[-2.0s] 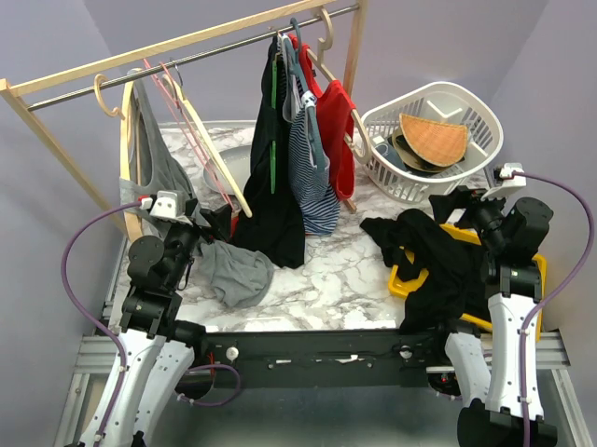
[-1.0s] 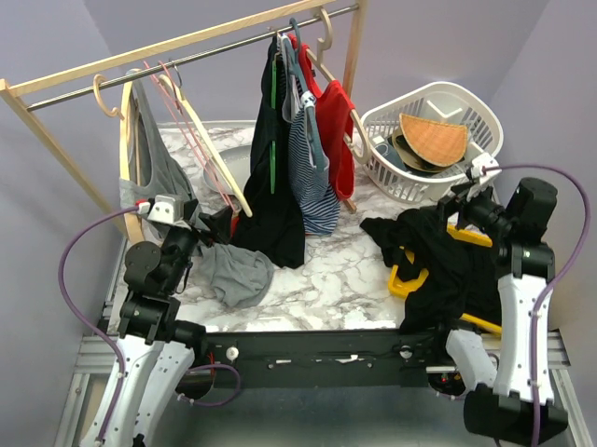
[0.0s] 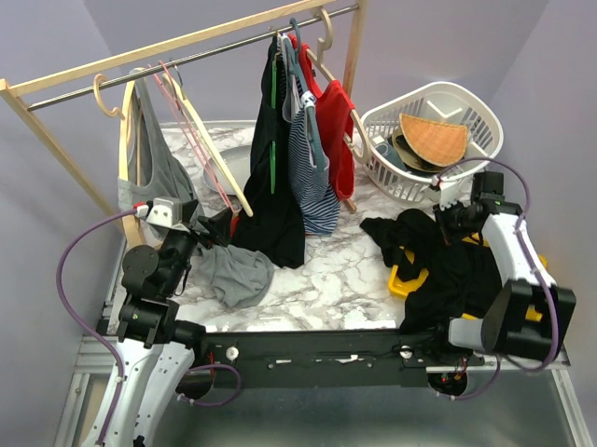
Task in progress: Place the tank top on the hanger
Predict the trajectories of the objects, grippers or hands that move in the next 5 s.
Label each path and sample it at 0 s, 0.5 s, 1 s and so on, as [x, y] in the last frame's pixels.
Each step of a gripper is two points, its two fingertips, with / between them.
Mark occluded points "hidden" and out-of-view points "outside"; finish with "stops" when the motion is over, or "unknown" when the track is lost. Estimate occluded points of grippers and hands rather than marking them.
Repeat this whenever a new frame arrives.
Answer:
black tank top: [429, 264] [439, 216] [417, 198] [359, 268] [347, 283] stops
robot's left gripper: [199, 198]/[231, 205] [201, 198]/[233, 206] [207, 199]/[239, 210] [215, 200]/[245, 214] [224, 210]/[251, 225] [241, 246]/[261, 258] [249, 276]/[266, 284] [255, 286]/[271, 293] [265, 296]/[283, 302] [325, 318]/[352, 337] [331, 316]/[350, 331]
robot's right gripper: [434, 237]/[434, 237] [479, 139]/[479, 139] [455, 128]/[455, 128] [373, 197]/[373, 197] [375, 233]/[389, 214] [376, 240]/[386, 219] [376, 241]/[386, 220] [376, 242]/[386, 221] stops

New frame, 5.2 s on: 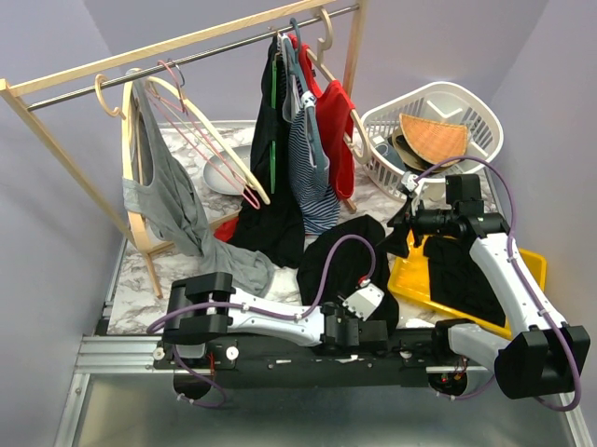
cream hanger with metal hook: [212, 136] [212, 136] [204, 136] [193, 134] [194, 134] [198, 136] [207, 134] [210, 131] [207, 132] [203, 136] [198, 140]
robot's left gripper: [329, 318]/[342, 329] [333, 316]/[333, 316] [316, 293]/[316, 293] [307, 287]/[307, 287] [305, 289]/[305, 289] [310, 279]/[310, 279] [314, 256]/[320, 258] [322, 262]/[347, 280] [337, 270]/[357, 301] [265, 177]/[303, 190] [218, 155]/[258, 150]
robot's right gripper: [377, 246]/[387, 225] [377, 252]/[384, 230] [357, 304]/[349, 276] [346, 336]/[333, 312] [337, 315]/[337, 315] [364, 252]/[364, 252] [370, 242]/[371, 239] [367, 251]/[378, 229] stops

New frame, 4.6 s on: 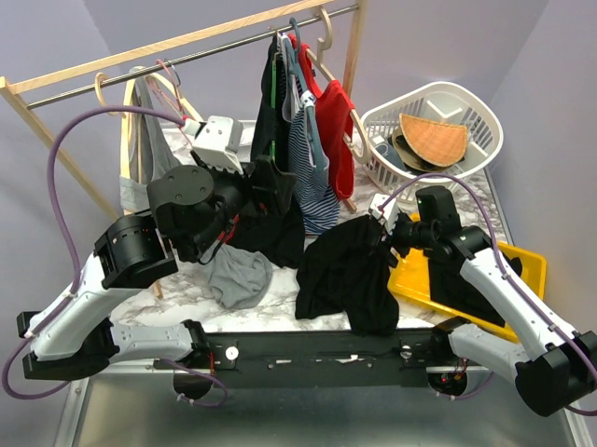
cream hanger with metal hook: [201, 138] [197, 141] [199, 143] [201, 142] [204, 140] [207, 135] [213, 142] [211, 155] [236, 172] [297, 207] [344, 244]
robot's left gripper: [254, 167]/[293, 175] [214, 155]/[253, 149] [187, 151]/[228, 145] [190, 148]/[225, 141] [209, 146]/[221, 143] [220, 142]/[221, 141] [221, 145]/[221, 145] [222, 173]/[222, 173] [206, 213]/[206, 213] [283, 235]/[283, 235] [329, 273]/[329, 273]
robot's right gripper: [370, 254]/[380, 230] [370, 254]/[381, 230] [371, 254]/[381, 230] [370, 254]/[381, 230] [371, 254]/[381, 230] [371, 254]/[381, 229] [371, 254]/[381, 229] [371, 255]/[380, 230] [375, 270]/[378, 240] [413, 286]/[416, 243] [403, 285]/[405, 246]

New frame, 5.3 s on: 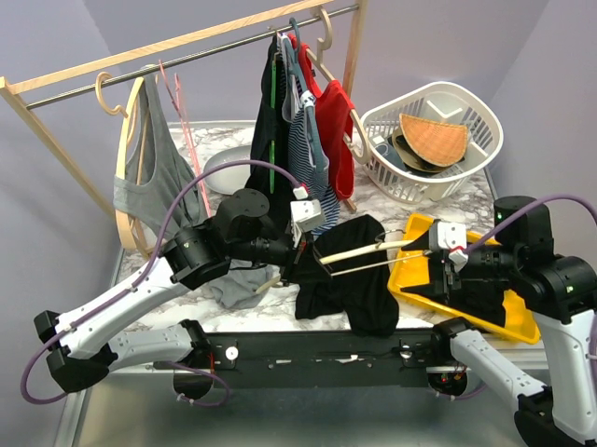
cream hanger with metal hook: [353, 256] [356, 273] [366, 281] [403, 276] [410, 276] [407, 279] [405, 278] [403, 280] stops
robot's left gripper: [332, 276]/[332, 276] [334, 288]/[334, 288] [334, 280]/[337, 296] [306, 275]/[323, 298] [301, 299]/[316, 310] [308, 295]/[316, 300] [302, 292]/[310, 297] [304, 291]/[304, 291] [302, 286]/[316, 294] [309, 286]/[310, 286] [305, 286]/[305, 286]
robot's right gripper: [400, 287]/[401, 248] [393, 286]/[393, 250] [390, 278]/[389, 277] [421, 273]/[421, 271] [422, 275]/[423, 273] [421, 277]/[422, 276] [421, 277]/[421, 275] [418, 277]/[418, 275] [414, 279]/[414, 277] [416, 283]/[417, 281] [414, 278]/[415, 276]

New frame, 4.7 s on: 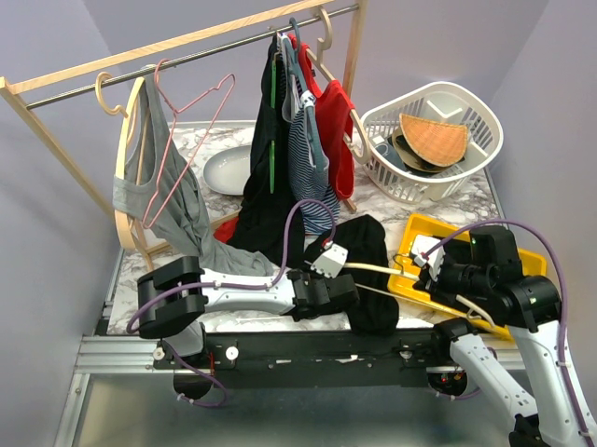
cream hanger with metal hook: [400, 283] [398, 279] [397, 279] [397, 279] [378, 276] [354, 275] [349, 280] [344, 284] [338, 283] [326, 285] [319, 288]
robot's left gripper: [308, 285]/[308, 285] [304, 287]/[304, 287] [299, 278]/[299, 278] [295, 273]/[295, 273] [306, 266]/[306, 266] [321, 254]/[321, 254] [282, 249]/[308, 271] [299, 277]/[308, 311] [310, 291]/[311, 293] [299, 296]/[299, 297] [299, 294]/[299, 295]
robot's right gripper: [415, 282]/[415, 280] [413, 277]/[414, 275] [411, 281]/[412, 280] [409, 282]/[409, 280] [390, 269]/[390, 267] [364, 264]/[364, 262] [361, 267]/[361, 265] [357, 274]/[357, 272] [356, 274]/[355, 272] [359, 270]/[355, 245] [351, 254]/[355, 241]

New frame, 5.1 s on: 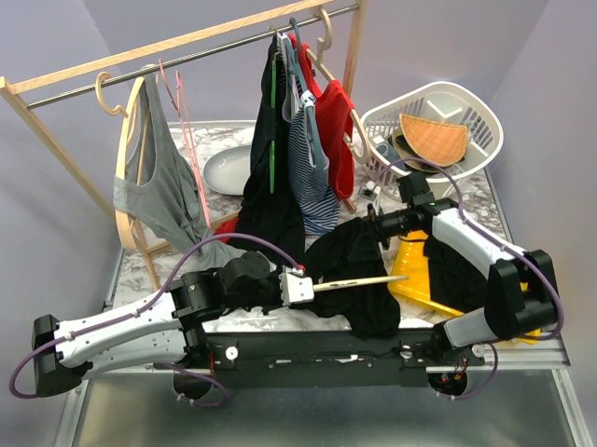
cream hanger with metal hook: [319, 288] [319, 287] [315, 282] [309, 276] [306, 273] [303, 272] [301, 267] [298, 263] [297, 262] [300, 260] [306, 256]
robot's left gripper: [299, 293]/[299, 294] [298, 293]/[299, 294] [296, 290]/[296, 291] [286, 279]/[286, 280] [281, 275]/[281, 276] [281, 275]/[281, 276] [280, 273]/[280, 274] [275, 267]/[275, 268] stops
robot's right gripper: [348, 259]/[352, 247] [343, 279]/[347, 269] [352, 268]/[352, 268] [364, 255]/[364, 255] [371, 249]/[372, 248] [365, 255]/[367, 253] [364, 255]/[364, 255] [380, 239]/[380, 239] [392, 233]/[392, 233] [398, 230]/[398, 230] [399, 224]/[399, 224]

